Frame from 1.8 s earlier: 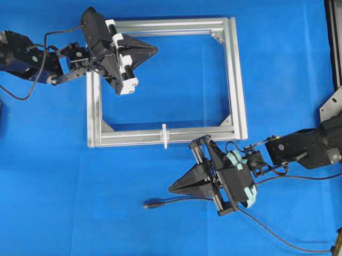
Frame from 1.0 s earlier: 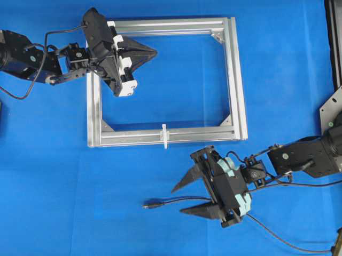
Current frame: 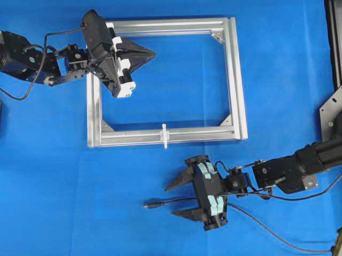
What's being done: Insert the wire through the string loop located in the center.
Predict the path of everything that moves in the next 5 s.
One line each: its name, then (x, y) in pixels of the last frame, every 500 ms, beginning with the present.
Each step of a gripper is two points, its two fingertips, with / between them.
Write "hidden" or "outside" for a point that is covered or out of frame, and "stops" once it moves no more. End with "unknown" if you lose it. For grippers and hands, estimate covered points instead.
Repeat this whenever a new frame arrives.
black wire with USB plug: (238, 212) (238, 211) (238, 210) (238, 206) (238, 204) (238, 204) (242, 203) (256, 189) (265, 173) (257, 151) (256, 151)
robot's right gripper: (171, 218)/(166, 192) (170, 206)/(170, 205) (172, 207)/(171, 206) (175, 205)/(175, 204) (175, 202)/(175, 201) (175, 202)/(175, 201) (178, 200)/(178, 199) (211, 185)/(210, 184) (208, 163)/(208, 162) (203, 137)/(203, 136) (202, 136)/(202, 136)

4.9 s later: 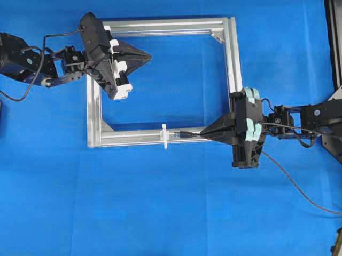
black wire with USB plug: (256, 151) (256, 151) (256, 151) (254, 151) (244, 154) (237, 155) stops
robot's left gripper: (148, 60)/(149, 62) (148, 60)/(149, 62) (148, 60)/(149, 62) (148, 60)/(148, 62) (147, 60)/(148, 63) (147, 61)/(148, 63) (147, 65)/(148, 68) (149, 121)/(149, 123) (146, 135)/(146, 138) (148, 126)/(145, 161) (149, 127)/(147, 162)
robot's right gripper: (202, 136)/(202, 135) (202, 136)/(202, 135) (202, 136)/(202, 135) (200, 137)/(200, 136) (182, 142)/(182, 141) (165, 137)/(165, 136) stops

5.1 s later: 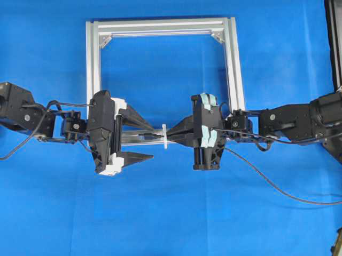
black wire with USB plug: (236, 155) (236, 155) (236, 155) (236, 155) (236, 155) (236, 154) (236, 154) (236, 153) (225, 158) (214, 164) (208, 167)
robot's left gripper: (149, 127)/(147, 162) (150, 125)/(149, 158) (150, 125)/(149, 158) (150, 125)/(149, 158) (150, 125)/(149, 158) (153, 135)/(152, 148) (152, 137)/(152, 142) (152, 137)/(152, 142) (149, 137)/(149, 142) (109, 134)/(109, 139) (89, 139)/(88, 144)
robot's right gripper: (165, 137)/(165, 136) (165, 137)/(165, 136) (165, 137)/(165, 136) (165, 137)/(165, 136) (165, 137)/(165, 136) (165, 137)/(165, 136) (165, 137)/(165, 136) (165, 146)/(166, 128) (164, 154)/(166, 119) (167, 154)/(169, 120) (170, 154)/(172, 120)

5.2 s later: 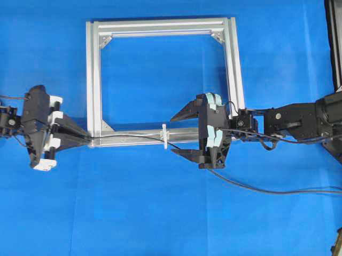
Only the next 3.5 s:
robot's left gripper: (83, 138)/(82, 143) (82, 138)/(81, 143) (80, 125)/(77, 156) (75, 123)/(71, 157) (76, 121)/(70, 156) (76, 121)/(71, 157) (77, 121)/(71, 156) (77, 118)/(73, 152)
robot's right gripper: (170, 154)/(171, 120) (170, 154)/(172, 120) (169, 154)/(170, 120) (171, 157)/(172, 122) (177, 156)/(176, 119) stops

